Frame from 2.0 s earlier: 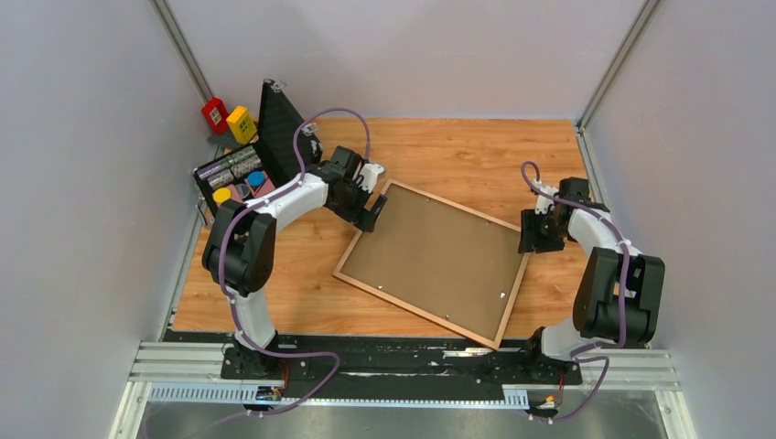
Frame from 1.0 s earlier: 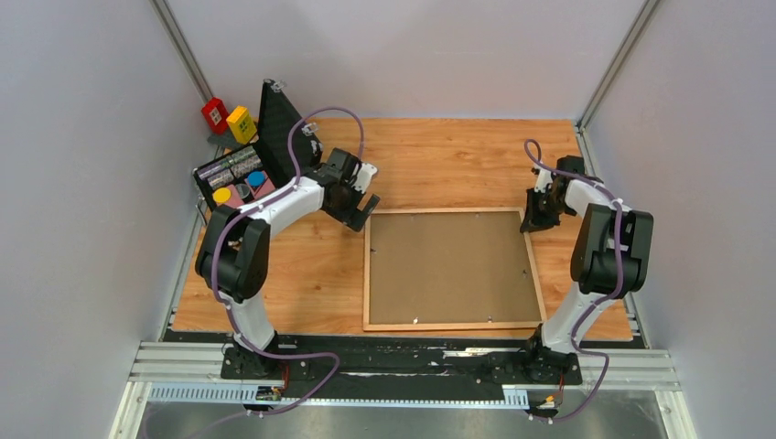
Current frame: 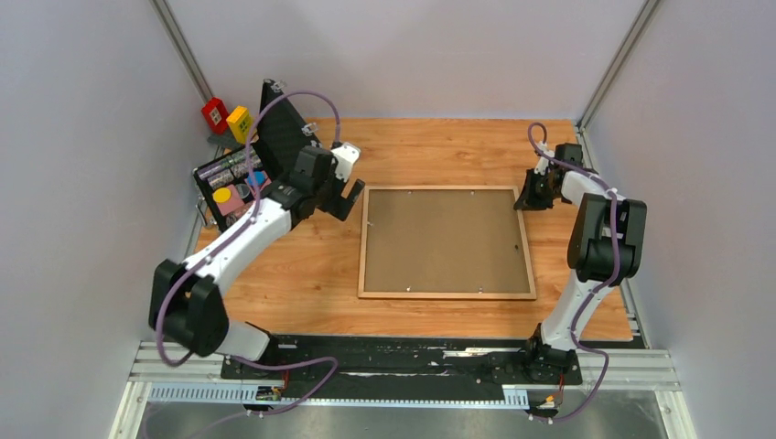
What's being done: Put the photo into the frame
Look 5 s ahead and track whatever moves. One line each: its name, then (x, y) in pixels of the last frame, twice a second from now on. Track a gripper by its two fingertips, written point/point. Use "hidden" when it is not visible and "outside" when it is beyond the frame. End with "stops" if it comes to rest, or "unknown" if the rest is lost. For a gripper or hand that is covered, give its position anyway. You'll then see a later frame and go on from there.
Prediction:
robot's left gripper: (319, 188)/(348, 206) (321, 187)/(351, 206) (330, 198)/(357, 216) (339, 198)/(366, 213) (349, 205)/(375, 215) (354, 210)/(375, 216) (362, 213)/(370, 215) stops
robot's right gripper: (517, 207)/(519, 207) (517, 206)/(519, 207) (518, 205)/(520, 205) (518, 205)/(520, 205) (518, 206)/(520, 206) (518, 209)/(520, 210) (518, 209)/(520, 210) (518, 209)/(520, 210) (515, 207)/(527, 210) (518, 213)/(535, 217) (513, 235)/(531, 237)

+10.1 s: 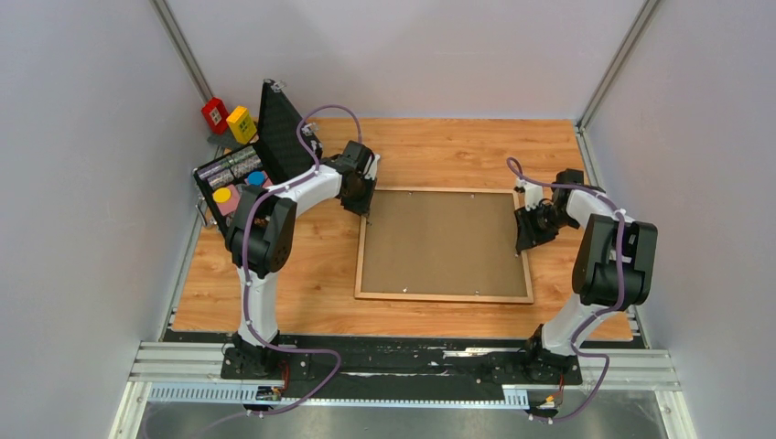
robot's right gripper: (518, 249)/(525, 246) (515, 248)/(524, 246) (517, 250)/(524, 248) (518, 250)/(523, 248) (519, 251)/(524, 248) (518, 251)/(526, 243) (518, 250)/(528, 242) (521, 237)/(533, 233) (506, 239)/(520, 230) (482, 278)/(494, 262) (470, 296)/(480, 277)

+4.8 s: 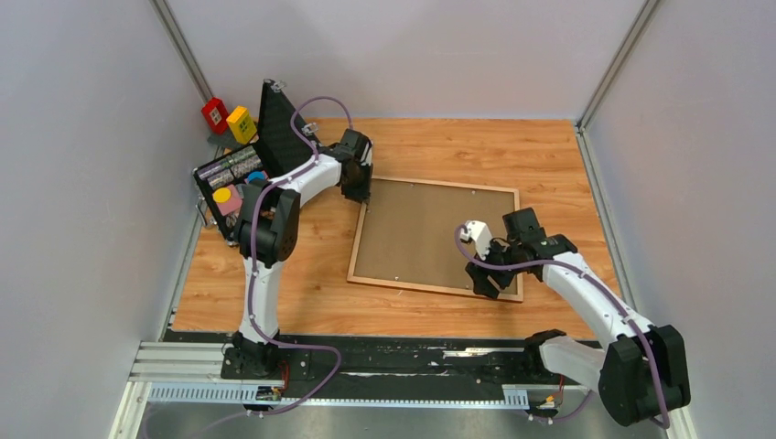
robot's left gripper: (362, 201)/(368, 201) (347, 194)/(373, 198) (333, 186)/(361, 199) (329, 187)/(357, 203) (328, 206)/(349, 231) (350, 218)/(359, 254) (340, 223)/(349, 259) (338, 222)/(348, 257) (338, 223)/(348, 257) (334, 232)/(343, 266) (338, 236)/(343, 272)
robot's right gripper: (474, 292)/(484, 273) (464, 301)/(471, 282) (461, 299)/(466, 284) (462, 296)/(465, 286) (456, 293)/(459, 283) (445, 277)/(447, 271) (457, 309)/(460, 294) (456, 302)/(460, 286) (456, 300)/(460, 285) (455, 294)/(456, 292) (451, 288)/(451, 286)

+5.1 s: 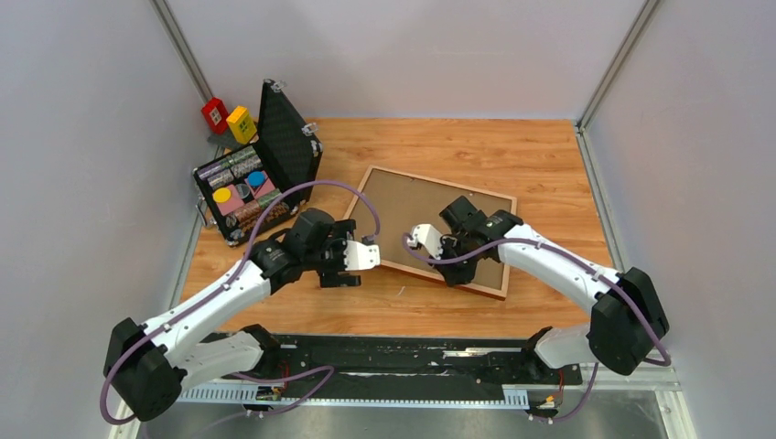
wooden picture frame with photo: (433, 228) (432, 219) (432, 215) (433, 209) (432, 209) (432, 212) (424, 202) (415, 191) (406, 177) (394, 173) (397, 184)
robot's left gripper: (344, 236)/(347, 273) (373, 223)/(371, 258) (378, 223)/(377, 235) (382, 216)/(381, 225) (379, 214)/(378, 224) (376, 209)/(374, 219) (374, 194)/(374, 203) (376, 182)/(379, 190) (371, 160)/(376, 165) (351, 151)/(357, 153) (357, 179)/(362, 178)
robot's right gripper: (450, 283)/(450, 281) (451, 262)/(451, 260) (455, 256)/(455, 254) (457, 241)/(468, 221) (461, 226)/(483, 192) (459, 227)/(477, 186) (473, 220)/(498, 180) (482, 196)/(515, 165) (486, 182)/(522, 156) (488, 176)/(523, 154) (487, 181)/(521, 163)

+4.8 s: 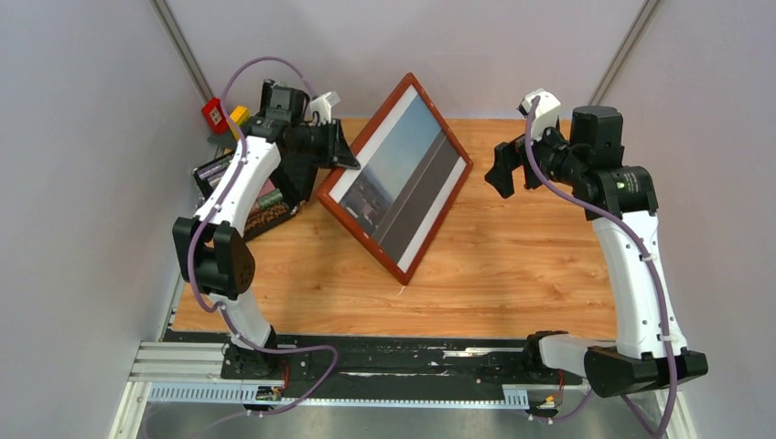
wooden picture frame with photo: (396, 179) (397, 192) (401, 201) (407, 207) (410, 210) (419, 217) (425, 217) (427, 219) stops
robot's left gripper: (355, 167)/(360, 167) (353, 193)/(358, 191) (356, 207)/(361, 204) (358, 216)/(363, 213) (359, 218)/(371, 217) (363, 241)/(383, 243) (367, 241)/(391, 243) (365, 238)/(390, 244) (356, 223)/(383, 231) (353, 214)/(381, 223) (353, 205)/(380, 217)
robot's right gripper: (487, 176)/(521, 156) (487, 200)/(517, 192) (473, 209)/(494, 212) (459, 213)/(473, 222) (459, 210)/(471, 219) (469, 206)/(481, 216) (472, 207)/(486, 215) (476, 203)/(492, 211) (479, 200)/(498, 208) (480, 207)/(500, 210) (483, 215)/(490, 215)

